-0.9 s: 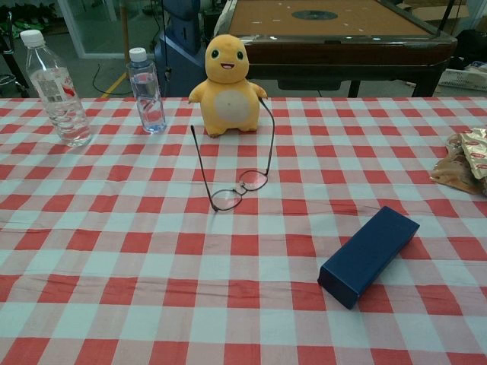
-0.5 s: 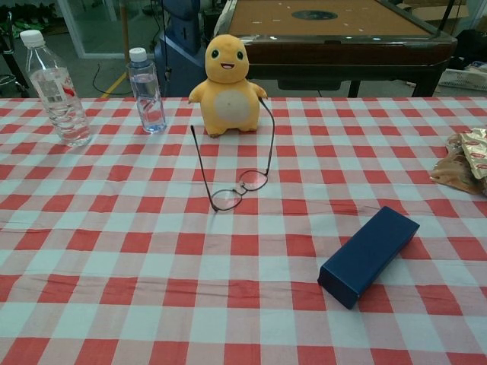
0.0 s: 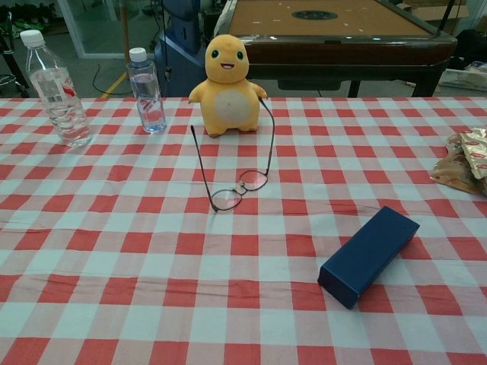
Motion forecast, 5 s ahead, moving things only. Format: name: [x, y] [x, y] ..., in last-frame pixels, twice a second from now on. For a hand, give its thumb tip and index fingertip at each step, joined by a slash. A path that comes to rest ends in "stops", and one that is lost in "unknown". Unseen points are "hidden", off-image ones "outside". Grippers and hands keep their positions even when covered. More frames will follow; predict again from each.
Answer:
black-framed eyeglasses: [237, 170] [237, 170] [237, 170] [237, 170] [234, 173] [231, 178] stops
five-fingered robot hand: outside [457, 109]/[403, 73] [357, 114]/[313, 100] [314, 113]/[277, 101] [278, 134]/[244, 122] [259, 168]/[225, 159] [251, 181]/[219, 171] [253, 160]/[219, 148] [238, 119]/[194, 103] [215, 148]/[169, 133] [222, 169]/[181, 157]

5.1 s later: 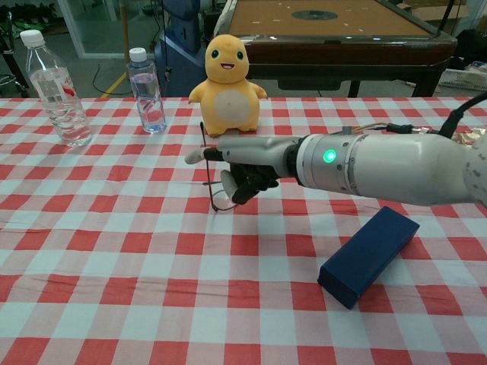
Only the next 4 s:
black-framed eyeglasses: [232, 180] [236, 181] [239, 182] [241, 181] [242, 183] stops
five-fingered robot hand: [224, 173]/[186, 160] [241, 175]/[208, 164] [250, 173]/[220, 165] [258, 170]/[227, 162] [268, 174]/[236, 166] [272, 180]/[241, 172] [277, 174]/[247, 166] [320, 128]/[280, 114] [412, 95]/[362, 70]

